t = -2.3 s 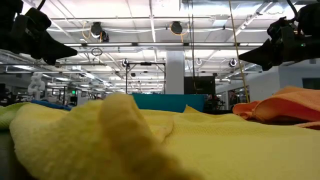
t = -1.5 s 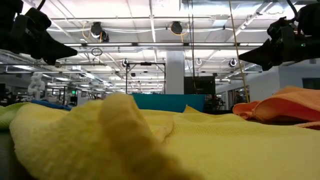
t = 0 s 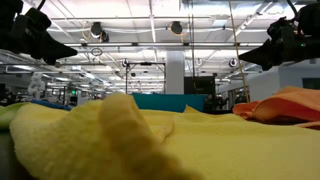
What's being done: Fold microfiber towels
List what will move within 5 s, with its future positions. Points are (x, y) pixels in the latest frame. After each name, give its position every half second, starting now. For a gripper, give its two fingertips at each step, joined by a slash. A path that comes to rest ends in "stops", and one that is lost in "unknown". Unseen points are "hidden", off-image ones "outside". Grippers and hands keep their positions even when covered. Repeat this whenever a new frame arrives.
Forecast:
right gripper: (239, 57)/(238, 58) (239, 57)/(238, 58) (239, 57)/(238, 58) (239, 54)/(239, 55) (242, 39)/(241, 40) (244, 24)/(244, 25) (231, 38)/(230, 40) (217, 54)/(215, 58) (205, 77)/(203, 83) (194, 102)/(195, 102) (186, 112)/(189, 111)

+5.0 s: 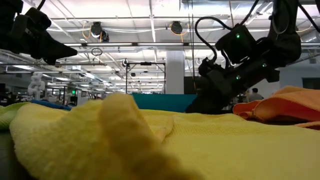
yellow microfiber towel: (162, 139) (162, 139) (168, 137) (181, 132) (194, 128) (199, 126) stops
left gripper: (77, 52)/(77, 53) (77, 52)/(77, 53) (77, 49)/(77, 50) (78, 40)/(78, 41) (79, 32)/(80, 33) (89, 40)/(89, 41) (103, 59)/(104, 60) (112, 81)/(113, 82) (122, 103)/(123, 103) (154, 73)/(156, 67) (194, 114)/(174, 106)
right gripper: (186, 112)/(189, 111) (188, 112)/(189, 112) (191, 108)/(192, 108) (196, 97)/(197, 97) (202, 87)/(203, 86) (205, 82)/(206, 82) stops

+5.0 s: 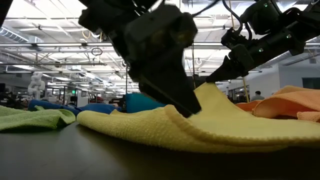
yellow microfiber towel: (200, 125) (199, 127) (192, 123) (184, 120) (178, 120) (172, 120) (169, 122) stops
left gripper: (194, 114)/(174, 106) (177, 125)/(167, 116) (174, 107)/(175, 105) (134, 99)/(138, 98) (80, 96)/(85, 94) (30, 95)/(34, 93) (0, 101)/(0, 100) (20, 95)/(20, 92) (104, 72)/(107, 63) (126, 105)/(126, 104) (124, 108)/(122, 106)
right gripper: (206, 80)/(206, 80) (206, 81)/(207, 80) (206, 83)/(207, 82) (207, 85)/(208, 84) stops

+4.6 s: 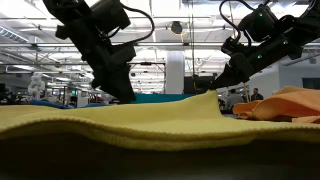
yellow microfiber towel: (169, 122) (169, 122) (169, 122) (169, 123) (173, 112) (176, 101) (176, 95) (169, 89) (161, 86) (160, 90) (163, 96)
left gripper: (130, 102)/(126, 102) (122, 110)/(122, 107) (122, 112)/(122, 109) (118, 115)/(120, 114) (123, 87)/(125, 86) (128, 60)/(130, 59) (127, 51)/(129, 50) (121, 45)/(123, 44) (117, 41)/(119, 40) (116, 51)/(118, 49) (112, 66)/(114, 64)
right gripper: (209, 88)/(210, 87) (208, 87)/(209, 86) (208, 87)/(209, 86) (208, 87)/(209, 86) (210, 70)/(211, 69) (212, 54)/(213, 53) (209, 50)/(210, 49) (207, 47)/(208, 46) (206, 49)/(207, 48) (214, 63)/(215, 62) (228, 73)/(229, 72)

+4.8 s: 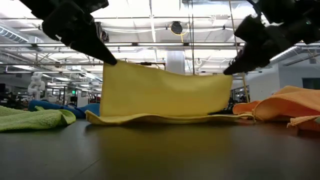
yellow microfiber towel: (163, 96) (164, 97) (165, 98) (162, 99) (159, 100) (162, 116) stops
left gripper: (114, 64)/(116, 62) (109, 70)/(112, 68) (105, 75)/(107, 73) (102, 71)/(105, 69) (98, 64)/(101, 62) (102, 68)/(95, 64) (130, 62)/(124, 60) (155, 55)/(147, 55) (172, 48)/(161, 50) (173, 50)/(162, 53) (174, 51)/(162, 55)
right gripper: (224, 73)/(225, 72) (233, 74)/(234, 73) (242, 75)/(243, 74) (238, 82)/(238, 81) (236, 90)/(237, 88) (236, 93)/(239, 78) (223, 95)/(222, 90) (212, 100)/(209, 100) (208, 109)/(204, 107) stops

